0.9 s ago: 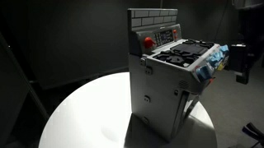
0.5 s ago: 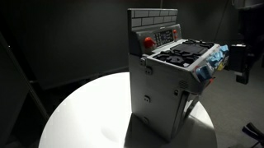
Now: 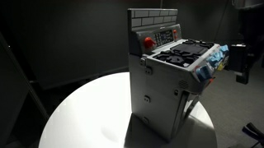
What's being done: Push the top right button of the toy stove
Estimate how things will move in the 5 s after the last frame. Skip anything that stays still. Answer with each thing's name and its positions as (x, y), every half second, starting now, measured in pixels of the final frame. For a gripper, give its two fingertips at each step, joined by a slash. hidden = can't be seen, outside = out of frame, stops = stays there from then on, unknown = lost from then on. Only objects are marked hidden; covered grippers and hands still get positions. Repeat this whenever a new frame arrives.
black robot gripper: (241, 83)/(262, 69) (237, 70)/(262, 59) (222, 46)/(248, 41) (204, 28)/(229, 28) (193, 25)/(217, 26) (186, 28)/(209, 29) (181, 30)/(202, 31) (178, 30)/(199, 32) (176, 31)/(197, 32) (176, 31)/(195, 33) (175, 32)/(193, 34)

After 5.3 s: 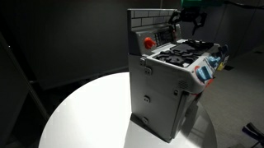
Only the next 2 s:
black robot gripper: (174, 32)/(193, 35) (176, 32)/(196, 33) (192, 32)/(213, 32) (211, 32)/(234, 30) (227, 32)/(252, 28)

